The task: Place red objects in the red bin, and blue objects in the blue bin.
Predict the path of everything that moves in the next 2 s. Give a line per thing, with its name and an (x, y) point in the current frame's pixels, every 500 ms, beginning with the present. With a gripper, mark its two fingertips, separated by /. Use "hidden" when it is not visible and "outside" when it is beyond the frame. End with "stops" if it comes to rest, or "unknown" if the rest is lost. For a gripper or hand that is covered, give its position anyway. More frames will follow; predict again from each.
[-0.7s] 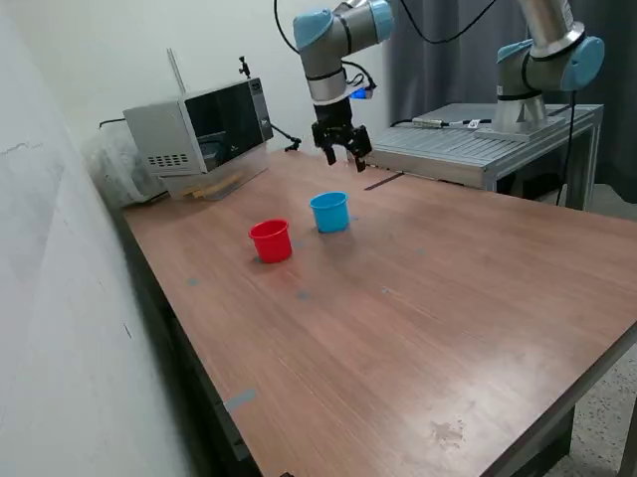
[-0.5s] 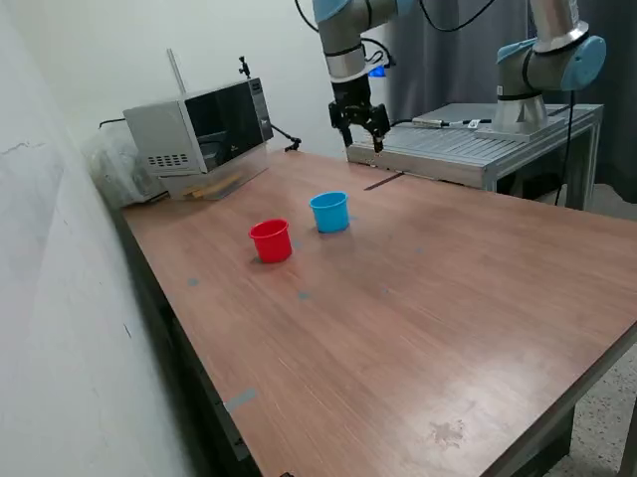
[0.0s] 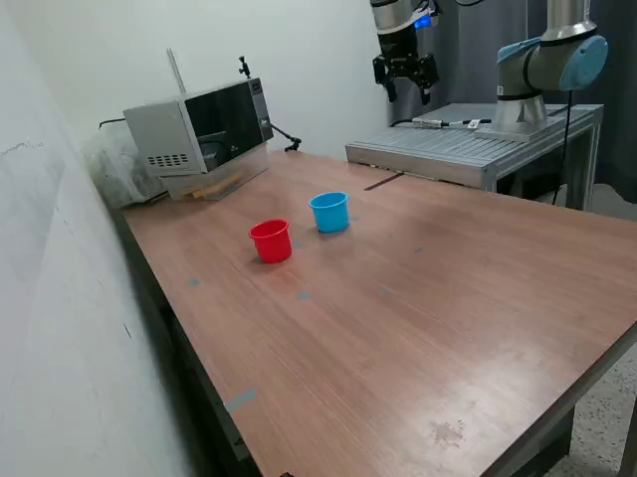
gripper: (397, 100)/(428, 102) (432, 78)/(464, 78) (450, 73)/(483, 70) stops

